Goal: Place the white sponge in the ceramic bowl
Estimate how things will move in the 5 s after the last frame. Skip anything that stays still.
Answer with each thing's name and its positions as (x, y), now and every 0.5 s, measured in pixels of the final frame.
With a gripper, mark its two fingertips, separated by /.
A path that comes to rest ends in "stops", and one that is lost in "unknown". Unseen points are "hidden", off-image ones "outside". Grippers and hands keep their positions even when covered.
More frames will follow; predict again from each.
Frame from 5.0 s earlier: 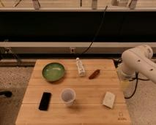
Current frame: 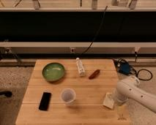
white sponge: (109, 101) (110, 101) (110, 102) (110, 103) (110, 103) (111, 104) (111, 105) (111, 105) (112, 106) (112, 107) (112, 107)
robot's right gripper: (119, 114)/(109, 97) (117, 112)/(110, 101) (115, 108)/(114, 106) (115, 104)/(114, 103) (114, 102)/(113, 101) (117, 110)/(109, 98) (119, 112)/(108, 97) (115, 108)/(111, 102) (114, 108)/(112, 106) (115, 108)/(114, 107) (115, 108)/(114, 107)

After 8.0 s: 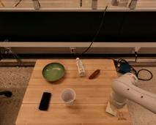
white sponge: (112, 107) (112, 107) (112, 107) (112, 107) (112, 107) (113, 108) (113, 109) (114, 109) (114, 108) (108, 99) (101, 93)
robot's right gripper: (114, 111)/(112, 109) (118, 116)/(108, 104) (120, 117)/(105, 102) (121, 117)/(106, 101) (121, 116)/(106, 101) (119, 114)/(108, 103) (115, 110)/(112, 107) (115, 108)/(114, 108) (114, 106)/(113, 105) (109, 97)/(108, 96) (101, 92)/(100, 91)

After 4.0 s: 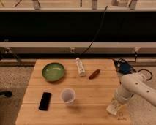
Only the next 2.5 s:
white sponge: (114, 108) (108, 99) (101, 93) (96, 89) (89, 85) (83, 81)
robot's right gripper: (114, 106)/(113, 105) (109, 97)/(108, 96) (101, 92)/(100, 91) (95, 88)/(94, 87) (89, 82)/(88, 81) (82, 79)/(81, 79)

